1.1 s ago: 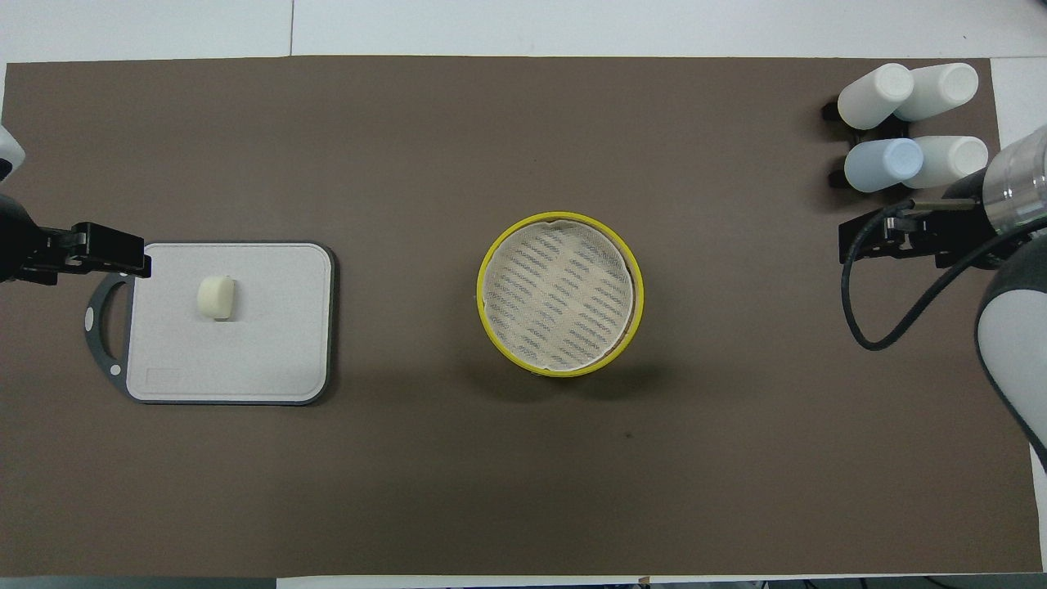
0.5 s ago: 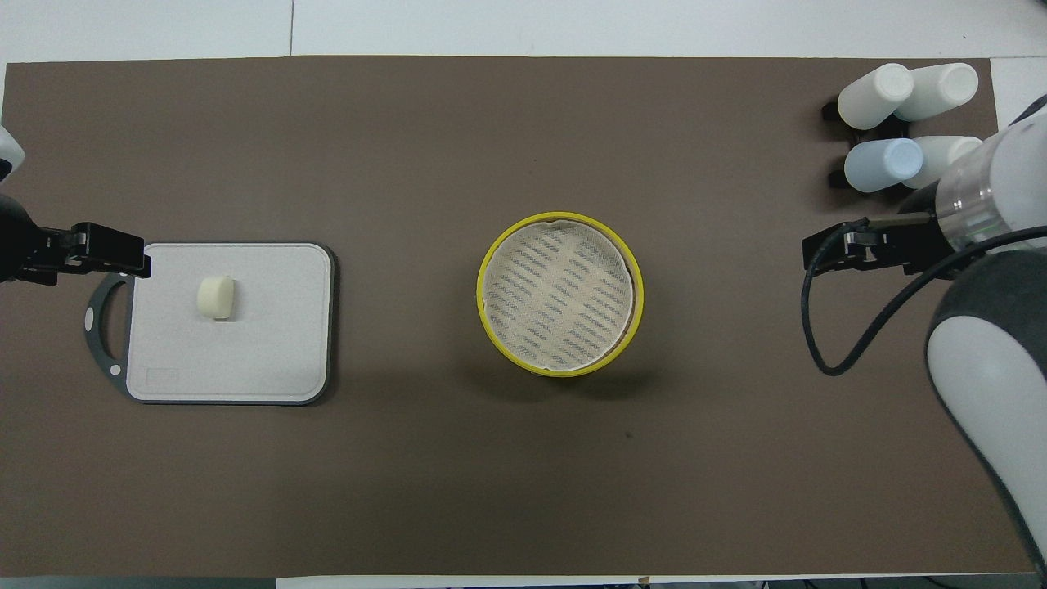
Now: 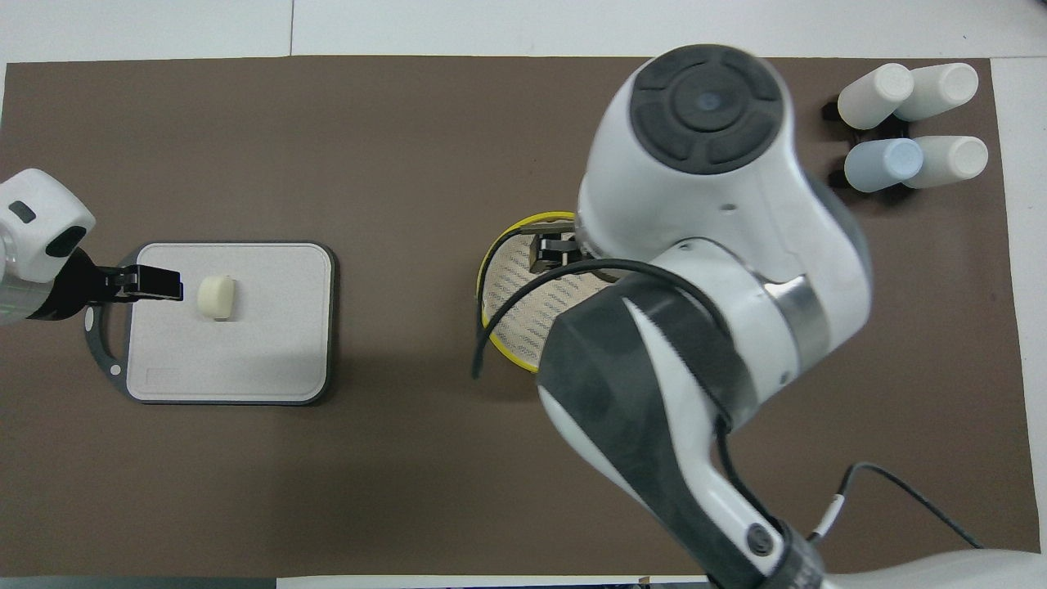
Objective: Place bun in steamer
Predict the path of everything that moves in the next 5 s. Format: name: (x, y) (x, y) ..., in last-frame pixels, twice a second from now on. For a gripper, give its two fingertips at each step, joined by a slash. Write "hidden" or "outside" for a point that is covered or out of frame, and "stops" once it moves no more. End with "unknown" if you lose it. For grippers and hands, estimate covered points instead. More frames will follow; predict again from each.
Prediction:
white bun: (216, 298) (216, 298) (216, 298) (216, 298) (225, 287) (263, 277) (476, 313) hidden hidden hidden (542, 313)
yellow-rimmed woven steamer lid: (560, 293) (560, 293) (560, 293) (560, 293) (572, 293) (589, 293) hidden (851, 238) (852, 242) (840, 241) (764, 248)
robot's left gripper: (173, 291)/(98, 297) (219, 307)/(158, 309) (232, 297)/(178, 298) (219, 295)/(205, 295) (216, 282)/(201, 282) (313, 258)/(296, 262) (487, 303)/(470, 308) (540, 304)/(526, 309) (554, 301)/(521, 312) (506, 264)/(444, 290) (320, 242)/(242, 263)
robot's right gripper: (634, 271)/(553, 270) (494, 297)/(425, 296) (509, 311)/(445, 315) (496, 323)/(469, 325) (490, 316)/(482, 317) (573, 270)/(567, 272) (698, 254)/(692, 256) (777, 258)/(771, 259) (773, 263)/(766, 265) (765, 259)/(758, 261) (598, 284)/(592, 286)

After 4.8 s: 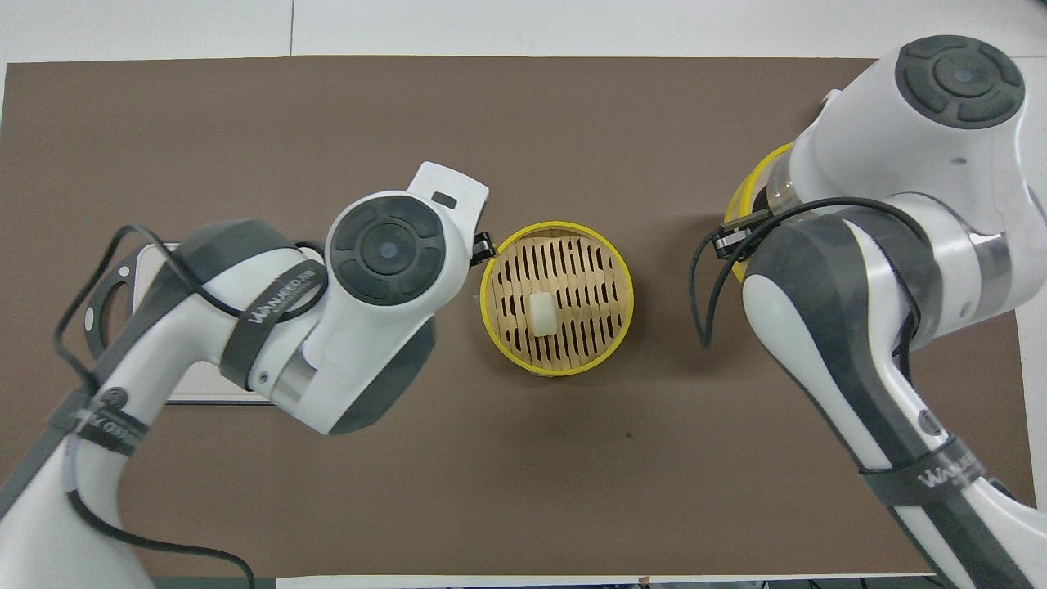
yellow-rimmed woven steamer lid: (825, 232) (642, 279) (580, 280) (564, 285) (559, 291) stops
robot's left gripper: (392, 244)/(319, 269) (224, 257)/(138, 269) (181, 275)/(93, 281) (158, 286)/(72, 295) stops
robot's right gripper: (671, 263)/(665, 265) (511, 304)/(504, 305) (493, 290)/(487, 291) (491, 300)/(485, 301) (483, 306)/(477, 307) (500, 303)/(460, 310) (595, 250)/(525, 255) (821, 241)/(736, 238) (896, 258)/(806, 252) (919, 258)/(827, 251) (931, 252)/(839, 243)

